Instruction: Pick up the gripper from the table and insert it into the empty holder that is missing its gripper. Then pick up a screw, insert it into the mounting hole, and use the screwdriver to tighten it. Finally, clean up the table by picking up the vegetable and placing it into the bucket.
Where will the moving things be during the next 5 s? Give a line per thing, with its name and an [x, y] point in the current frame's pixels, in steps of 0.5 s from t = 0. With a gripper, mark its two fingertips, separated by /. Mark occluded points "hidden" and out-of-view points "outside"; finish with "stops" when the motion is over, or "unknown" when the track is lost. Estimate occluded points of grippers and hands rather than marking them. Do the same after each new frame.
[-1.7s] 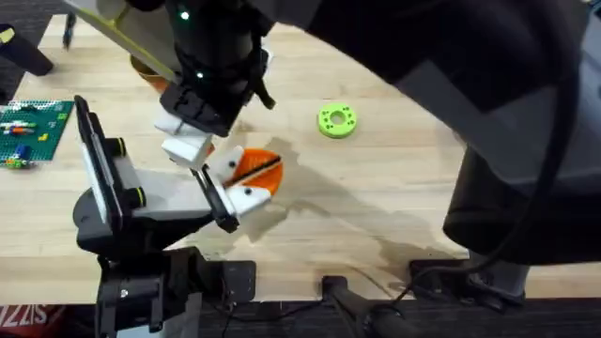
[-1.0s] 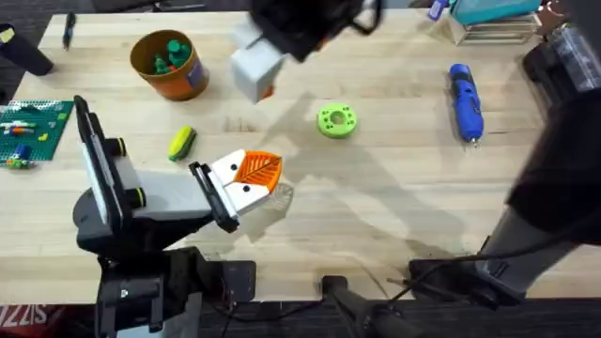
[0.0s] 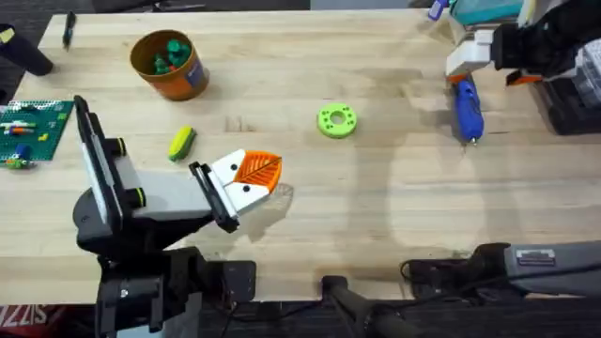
blue electric screwdriver: [467, 103] [467, 103] [467, 103] [466, 103] [465, 103] [476, 97] [503, 83] [530, 69] [516, 70] [455, 41] [424, 49]
right gripper: [451, 81]/[508, 84] [444, 86]/[494, 86] [438, 91]/[480, 88] [443, 91]/[479, 90] [448, 92]/[478, 92] [460, 83]/[487, 84] [481, 61]/[512, 61] [503, 39]/[537, 38] [496, 57]/[526, 47] [446, 14]/[470, 5] [411, 27]/[431, 9]

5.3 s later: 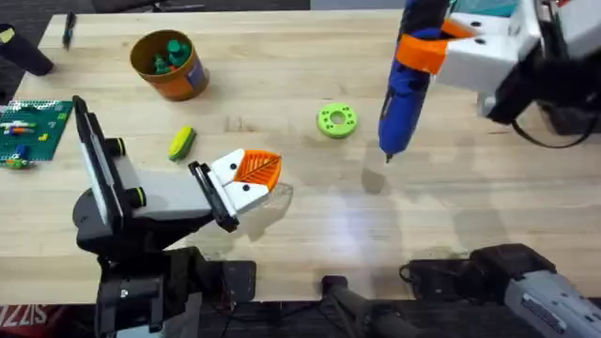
blue electric screwdriver: [411, 64] [371, 43] [317, 51] [264, 58] [217, 67] [196, 81] [177, 80] stops
right gripper: [397, 51]/[418, 23] [356, 33]/[373, 0] [299, 47]/[316, 8] [242, 60]/[259, 17] [193, 76]/[210, 28] [175, 95]/[186, 47] [153, 98]/[161, 50] [154, 99]/[161, 51] stops

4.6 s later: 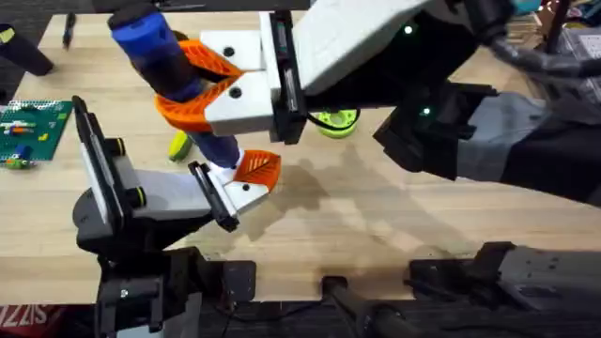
blue electric screwdriver: [179, 85] [180, 82] [181, 80] [174, 68] [211, 54] [326, 45] [401, 54] [393, 81] stops
left gripper: [280, 155]/[281, 158] [280, 155]/[281, 158] [280, 155]/[281, 158] [280, 155]/[281, 158] [280, 155]/[281, 158] [280, 155]/[281, 158] [280, 155]/[281, 158] [280, 155]/[281, 158] [277, 151]/[282, 160] [265, 138]/[287, 166] [250, 129]/[270, 161]
right gripper: [155, 102]/[162, 56] [155, 99]/[163, 54] [155, 96]/[164, 53] [146, 81]/[157, 34] [179, 51]/[193, 11] [296, 37]/[310, 16] [376, 59]/[387, 43] [376, 96]/[381, 70] [379, 104]/[389, 58] [379, 87]/[409, 50] [388, 74]/[425, 43]

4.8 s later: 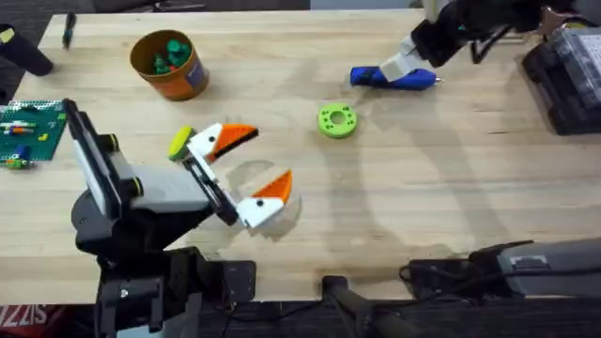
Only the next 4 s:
yellow and green toy corn: [182, 144] [182, 144] [182, 144] [182, 144] [184, 133] [186, 122] [188, 112] [168, 50] [171, 50]
left gripper: [258, 131]/[290, 170] [240, 126]/[247, 151] [222, 122]/[204, 133] [204, 118]/[161, 115] [202, 115]/[167, 111] [199, 113]/[173, 108] [197, 110]/[178, 105] [177, 48]/[158, 44] [183, 41]/[146, 32]
right gripper: [379, 78]/[420, 46] [397, 69]/[432, 39] [414, 59]/[444, 32] [432, 50]/[455, 25] stops

